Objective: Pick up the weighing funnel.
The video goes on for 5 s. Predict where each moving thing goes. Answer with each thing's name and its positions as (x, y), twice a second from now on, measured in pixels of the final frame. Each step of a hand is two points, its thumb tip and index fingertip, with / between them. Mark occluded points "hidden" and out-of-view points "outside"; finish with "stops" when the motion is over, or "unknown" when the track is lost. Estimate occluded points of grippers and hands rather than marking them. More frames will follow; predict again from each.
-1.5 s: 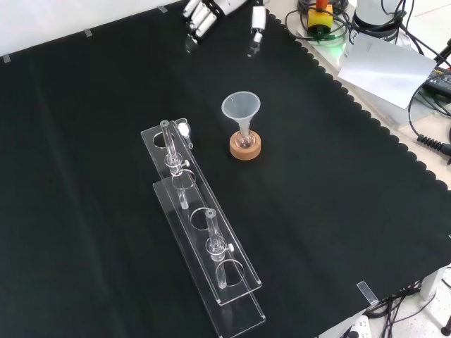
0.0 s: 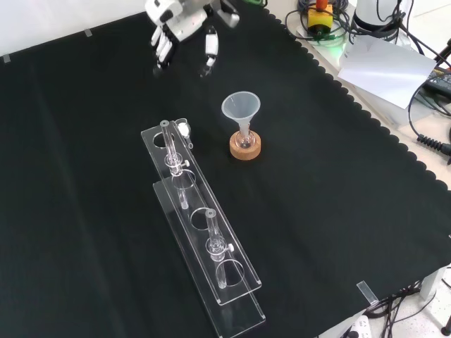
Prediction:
white five-fingered robot hand: (204, 75)/(157, 73) (200, 98)/(155, 99) (199, 108)/(156, 110) (202, 115)/(161, 117) (203, 119)/(163, 120) (203, 121)/(164, 122) (202, 123)/(166, 123) (202, 125)/(167, 125) stops

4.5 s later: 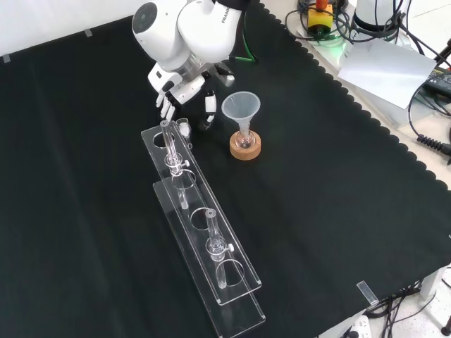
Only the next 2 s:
glass weighing funnel with white powder: (185, 131) (185, 128) (185, 125) (180, 108) (178, 85)
white five-fingered robot hand: (202, 127)/(171, 127) (201, 125)/(170, 126) (199, 123)/(170, 125) (195, 105)/(165, 106) (195, 82)/(163, 82)

